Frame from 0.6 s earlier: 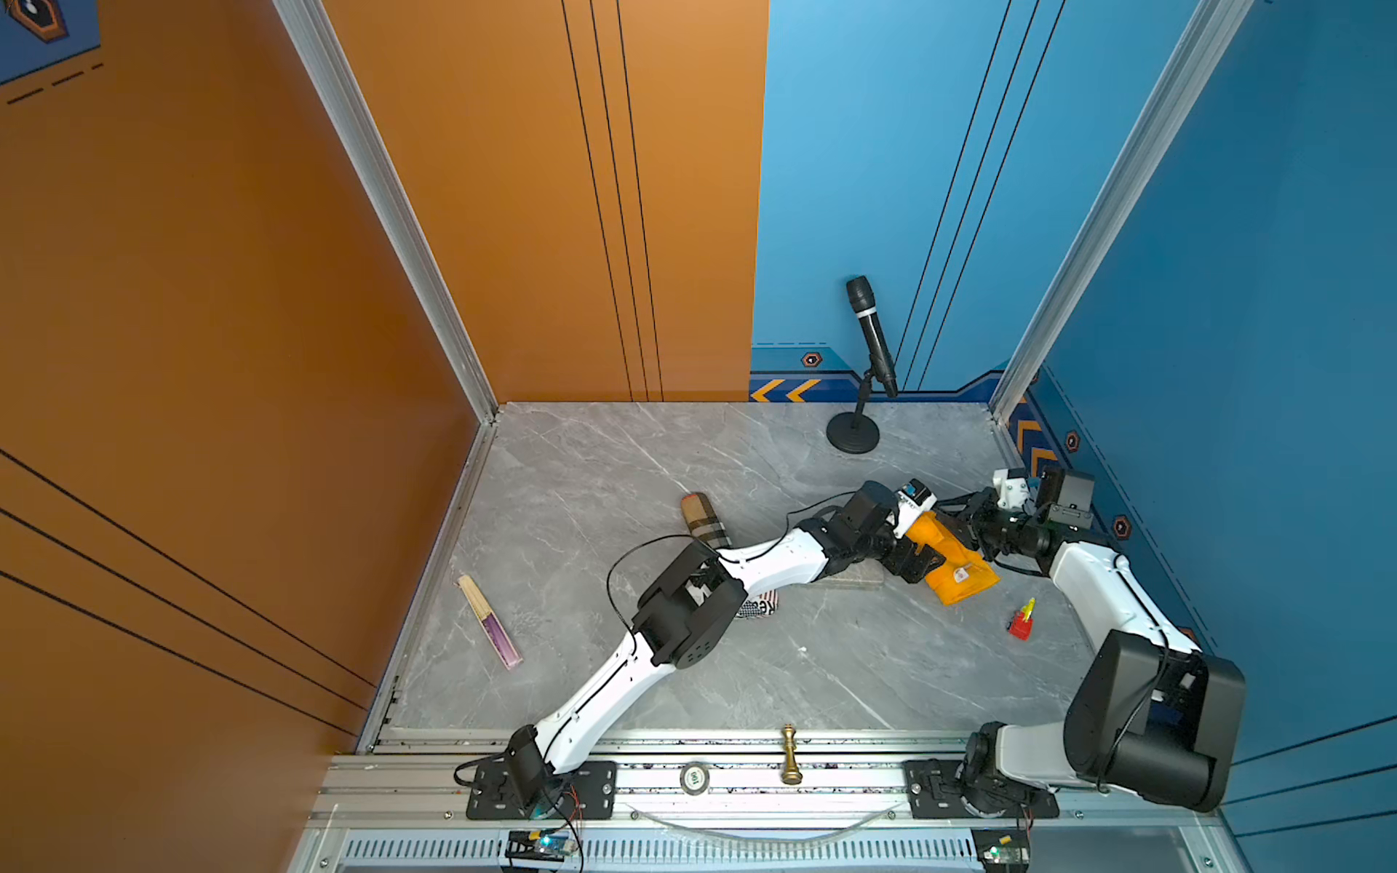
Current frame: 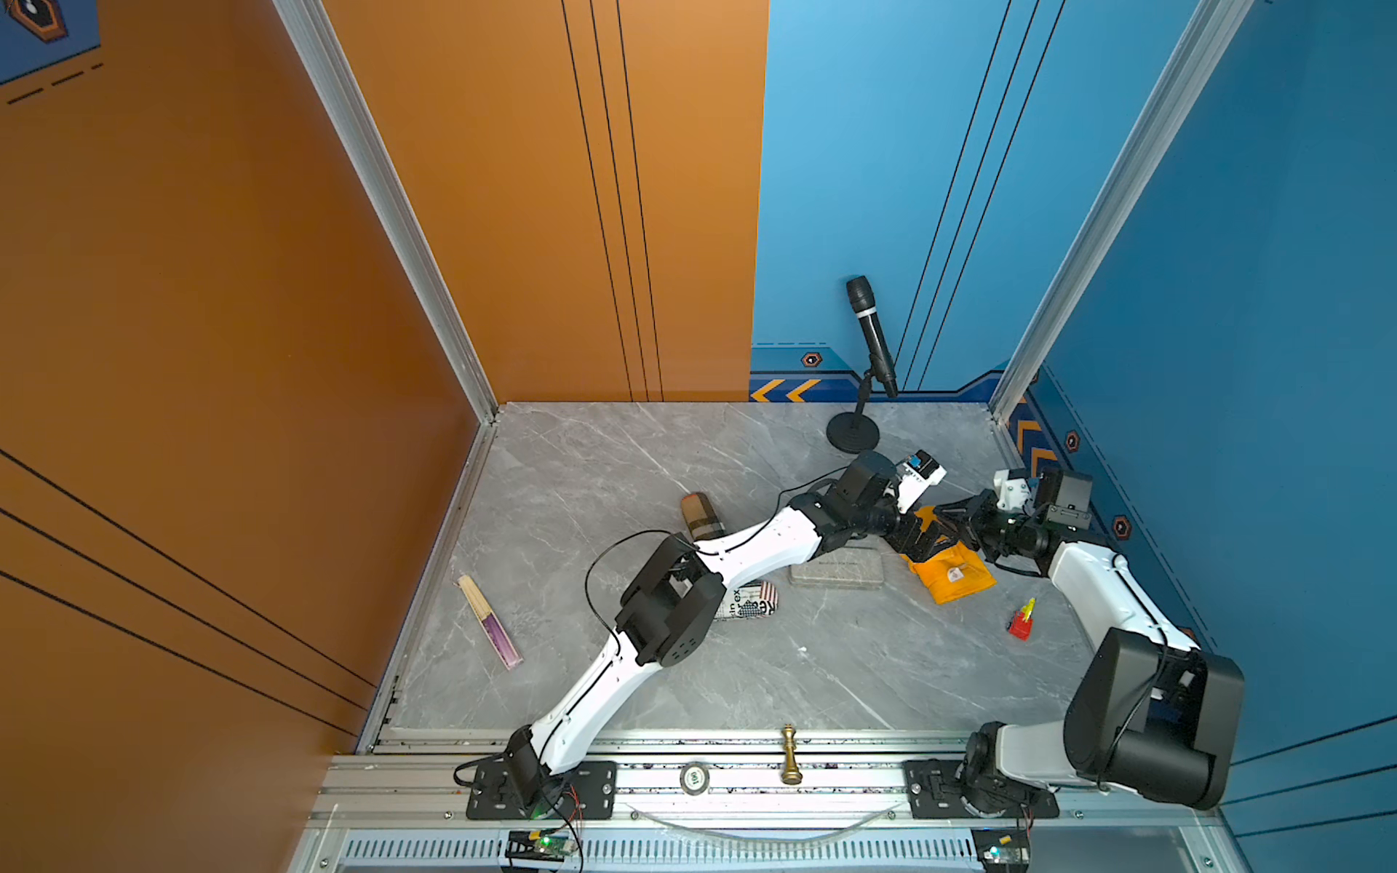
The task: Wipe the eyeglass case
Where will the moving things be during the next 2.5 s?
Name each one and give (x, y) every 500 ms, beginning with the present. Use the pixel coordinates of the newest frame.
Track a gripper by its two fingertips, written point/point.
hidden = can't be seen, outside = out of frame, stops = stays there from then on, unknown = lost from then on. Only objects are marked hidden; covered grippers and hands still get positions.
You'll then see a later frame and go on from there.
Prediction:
orange cloth: (950, 561) (940, 556) (931, 552) stops
robot's left gripper: (921, 507)/(957, 540) (817, 462)/(862, 487) (571, 509)/(631, 514) (541, 553)/(597, 552) (544, 538)/(597, 536) (543, 526)/(595, 522)
robot's right gripper: (937, 509)/(940, 515) (918, 485)/(943, 503) (924, 497)/(984, 504) (926, 519)/(981, 531) (918, 530)/(971, 541) (904, 520)/(958, 526)

